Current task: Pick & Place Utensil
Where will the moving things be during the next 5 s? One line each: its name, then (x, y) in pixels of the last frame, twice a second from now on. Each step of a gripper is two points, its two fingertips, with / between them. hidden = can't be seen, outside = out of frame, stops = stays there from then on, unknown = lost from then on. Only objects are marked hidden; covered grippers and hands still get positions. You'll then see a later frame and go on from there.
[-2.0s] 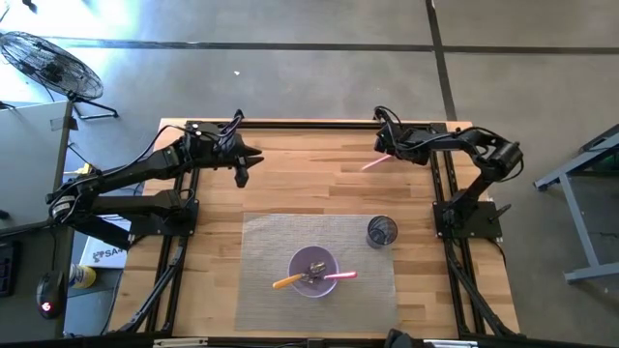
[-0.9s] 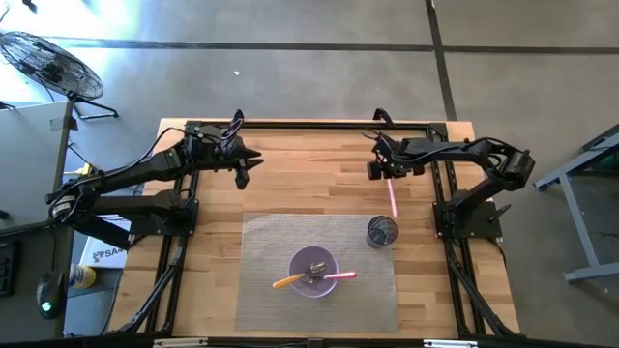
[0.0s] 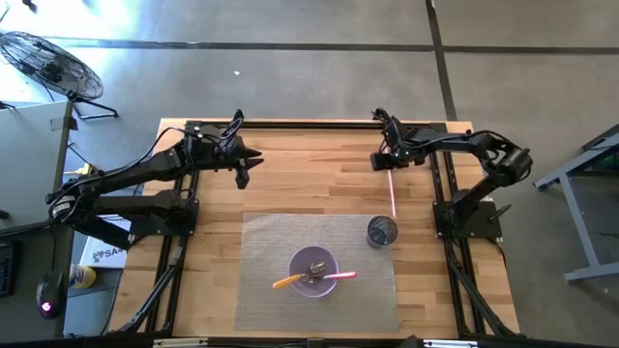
pink straw: (391, 185) (395, 186) (389, 180) (382, 158) (377, 166) (388, 196) (393, 217) (387, 225) (373, 222) (367, 220) (367, 220)
robot's left gripper: (262, 154)/(264, 159) (264, 147)/(266, 152) (266, 141)/(268, 146) (266, 148)/(268, 154) (270, 161)/(271, 166) (273, 163)/(274, 169) (276, 157)/(277, 163) (290, 158)/(291, 164) stops
robot's right gripper: (385, 170)/(389, 169) (384, 173)/(387, 172) (379, 163)/(379, 163) (377, 137)/(377, 136) (367, 156)/(367, 156) (394, 189)/(394, 189) (398, 217)/(398, 216) (391, 225)/(387, 219) (397, 220)/(387, 210) (400, 206)/(391, 193) (397, 189)/(393, 175)

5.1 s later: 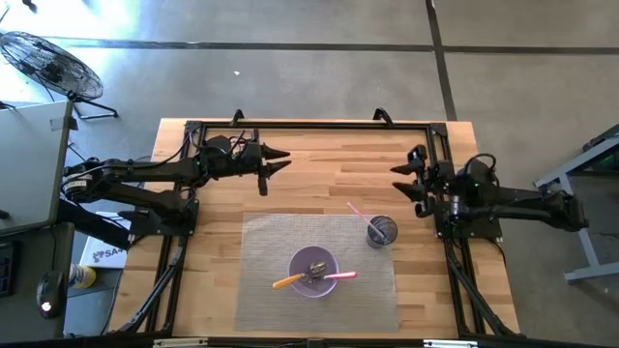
robot's left gripper: (290, 154)/(292, 161) (293, 154)/(294, 160) (294, 156)/(295, 162) (294, 161)/(295, 167) (287, 161)/(288, 168) (276, 155)/(278, 160) (272, 160)/(273, 166) (258, 152)/(261, 158) (256, 170)/(258, 176) (243, 189)/(242, 196) (244, 198)/(244, 205)
robot's right gripper: (394, 184)/(392, 171) (388, 194)/(388, 187) (390, 198)/(390, 198) (394, 198)/(394, 197) (391, 199)/(391, 199) stops

